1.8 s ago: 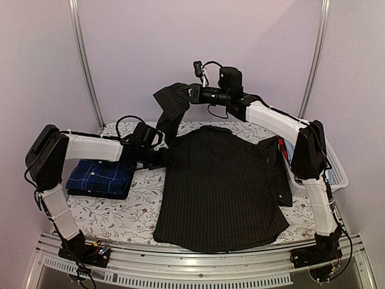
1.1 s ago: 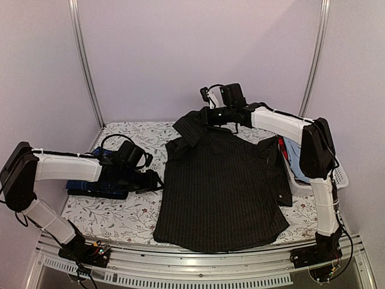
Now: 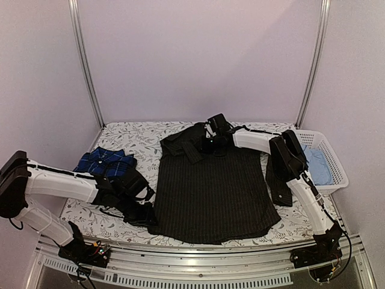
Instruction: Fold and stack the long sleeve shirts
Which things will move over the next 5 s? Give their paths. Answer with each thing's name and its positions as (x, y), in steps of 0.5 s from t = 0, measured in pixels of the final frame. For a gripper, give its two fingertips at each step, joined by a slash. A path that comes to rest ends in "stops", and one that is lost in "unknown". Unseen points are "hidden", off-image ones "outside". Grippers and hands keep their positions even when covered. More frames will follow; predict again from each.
black pinstriped shirt: (217, 185) (215, 184) (217, 180) (221, 176) (224, 176) (226, 178) (227, 180) (227, 182) (227, 184) stops
robot's left gripper: (153, 225)/(158, 225) (152, 211)/(152, 211) (167, 204)/(167, 204) (184, 209)/(185, 210) (201, 213)/(201, 214) (202, 217)/(204, 217) (201, 216)/(211, 219) (197, 185)/(209, 185) (186, 161)/(193, 158) (185, 163)/(193, 159) (186, 171)/(194, 168)
robot's right gripper: (198, 149)/(198, 149) (195, 143)/(195, 143) (199, 108)/(199, 108) (220, 89)/(220, 89) (235, 96)/(235, 96) (243, 96)/(243, 96) (246, 105)/(246, 105) (258, 115)/(258, 115) (248, 134)/(248, 134) (220, 158)/(221, 158) (212, 169)/(221, 167)

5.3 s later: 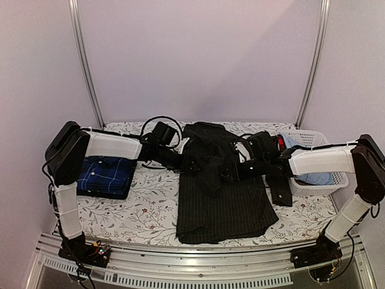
robot's left gripper: (194, 171)/(202, 171) (199, 174)/(207, 175) (205, 180)/(207, 181) (205, 184)/(207, 185) (208, 187)/(208, 187) (196, 184)/(196, 184) (199, 182)/(199, 182) (195, 208)/(204, 213) (209, 200)/(214, 203) (210, 203)/(220, 208) (206, 207)/(214, 208)
robot's right gripper: (219, 175)/(229, 173) (228, 181)/(239, 179) (228, 177)/(239, 176) (226, 179)/(237, 178) (225, 180)/(236, 179) (220, 168)/(232, 168) (218, 162)/(230, 163) (222, 174)/(234, 174) (227, 176)/(240, 176) (232, 186)/(245, 186) (234, 207)/(246, 206)

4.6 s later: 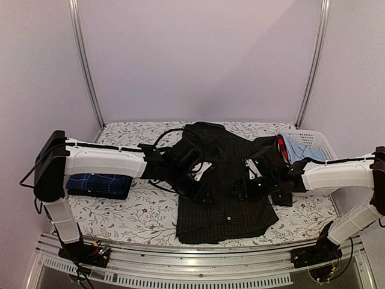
black pinstriped shirt: (227, 185) (227, 185) (227, 185) (227, 185) (227, 185) (227, 185) (227, 185) (227, 185) (226, 186) (220, 191) (217, 193)
robot's left gripper: (205, 200)/(214, 203) (206, 210)/(213, 212) (210, 218)/(216, 219) (215, 218)/(215, 218) (201, 216)/(201, 216) (185, 228)/(186, 228) (174, 201)/(182, 200) (176, 206)/(182, 205) (177, 214)/(177, 214) (159, 222)/(162, 221) (179, 149)/(186, 148)
robot's right gripper: (230, 193)/(242, 192) (234, 207)/(245, 207) (234, 205)/(246, 205) (235, 204)/(247, 204) (228, 193)/(240, 193) (221, 186)/(233, 185) (216, 180)/(227, 178) (215, 157)/(225, 158) (213, 151)/(223, 151) (207, 152)/(216, 152) (205, 156)/(214, 156)

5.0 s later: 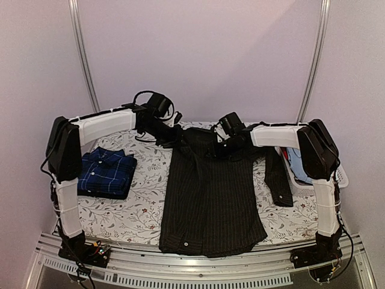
robot's left gripper: (181, 147)/(187, 145) (181, 143)/(190, 143) (185, 142)/(193, 143) (188, 149)/(190, 149) (189, 142)/(189, 142) (191, 132)/(191, 132) (193, 132)/(193, 132) (185, 135)/(191, 134) (178, 129)/(183, 128) (179, 139)/(180, 139) (180, 141)/(181, 141)
robot's right gripper: (205, 156)/(214, 157) (207, 159)/(216, 159) (208, 160)/(217, 160) (208, 159)/(218, 159) (206, 157)/(215, 158) (204, 156)/(213, 156) (197, 150)/(206, 149) (199, 152)/(199, 152) (202, 150)/(209, 151) (190, 125)/(199, 125) (189, 139)/(194, 140)

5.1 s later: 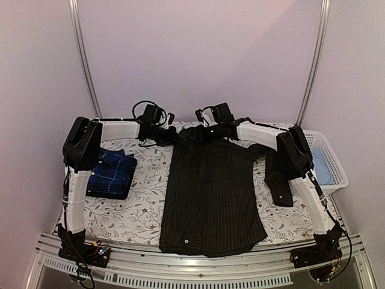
robot's left gripper: (180, 141)/(181, 141) (187, 140)/(188, 140) (187, 134)/(192, 132) (185, 139)/(194, 138) (187, 137)/(193, 137) (189, 141)/(189, 141) (189, 139)/(189, 139) (190, 130)/(190, 130) (186, 131)/(189, 131) (173, 131)/(183, 129) (183, 127)/(186, 126)
robot's right gripper: (189, 138)/(193, 139) (192, 128)/(193, 128) (196, 136)/(204, 135) (209, 146)/(219, 146) (214, 161)/(224, 160) (210, 164)/(220, 163) (207, 165)/(218, 164) (208, 170)/(218, 169) (211, 169)/(221, 168) (207, 155)/(216, 155) (194, 148)/(200, 148)

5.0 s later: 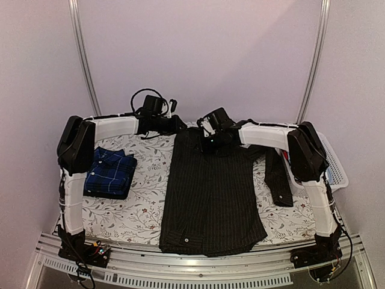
black pinstriped shirt: (217, 193) (217, 193) (213, 190) (212, 190) (212, 190) (199, 191) (196, 191) (196, 191) (196, 191) (194, 190) (191, 191)
robot's left gripper: (184, 128)/(187, 128) (189, 144)/(191, 143) (177, 142)/(184, 140) (179, 134)/(189, 132) (176, 183)/(186, 181) (162, 183)/(171, 181) (160, 183)/(169, 181) (159, 182)/(169, 180) (160, 180)/(169, 179) (160, 173)/(169, 172) (160, 167)/(169, 166)
robot's right gripper: (194, 150)/(200, 150) (197, 155)/(204, 156) (202, 147)/(211, 149) (220, 154)/(230, 154) (237, 141)/(250, 142) (242, 131)/(256, 131) (248, 165)/(263, 164) (266, 193)/(281, 194) (275, 200)/(280, 200) (242, 162)/(242, 162) (200, 180)/(214, 175)

